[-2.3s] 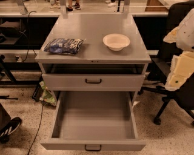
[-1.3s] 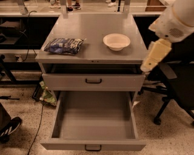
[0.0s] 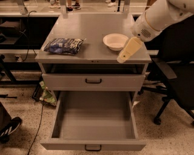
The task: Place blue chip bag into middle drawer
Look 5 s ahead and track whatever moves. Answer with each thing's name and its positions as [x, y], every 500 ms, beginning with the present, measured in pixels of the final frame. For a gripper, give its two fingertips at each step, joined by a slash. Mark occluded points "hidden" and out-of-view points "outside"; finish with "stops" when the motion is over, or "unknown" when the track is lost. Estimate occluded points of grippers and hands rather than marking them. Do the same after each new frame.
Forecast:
blue chip bag: [64, 46] [64, 46] [64, 46] [64, 46] [64, 46] [64, 46] [63, 46] [62, 47] [65, 45] [73, 42] [86, 43]
robot gripper: [120, 61]/[131, 29] [109, 58]/[119, 28] [97, 54]/[108, 27] [87, 53]/[98, 27] [77, 55]/[88, 30] [66, 55]/[78, 32] [59, 56]/[70, 33] [59, 53]/[66, 41] [63, 47]/[67, 41] [71, 43]/[74, 38] [84, 43]/[86, 39]

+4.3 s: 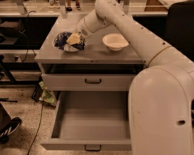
blue chip bag: [69, 42] [82, 43] [94, 43] [108, 58] [112, 67] [109, 76] [105, 91] [102, 98] [98, 101] [89, 111] [83, 116]
robot gripper: [67, 42]/[70, 38] [80, 43]/[82, 39] [92, 44]/[95, 39] [105, 58]/[107, 53] [109, 67]/[111, 61] [106, 76]/[108, 71] [102, 91]/[104, 85] [99, 99]/[101, 92] [95, 101]/[97, 94] [87, 112]/[89, 105] [82, 117]/[84, 111]

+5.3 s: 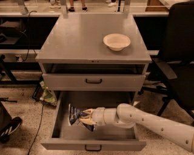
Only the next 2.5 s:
blue chip bag: [81, 118] [81, 118] [83, 118] [87, 119] [89, 121] [89, 122]
robot gripper: [79, 119]/[81, 113] [80, 119]/[82, 114] [82, 119]/[84, 113] [85, 120]/[87, 114] [87, 122]/[89, 117] [86, 125]/[91, 112]

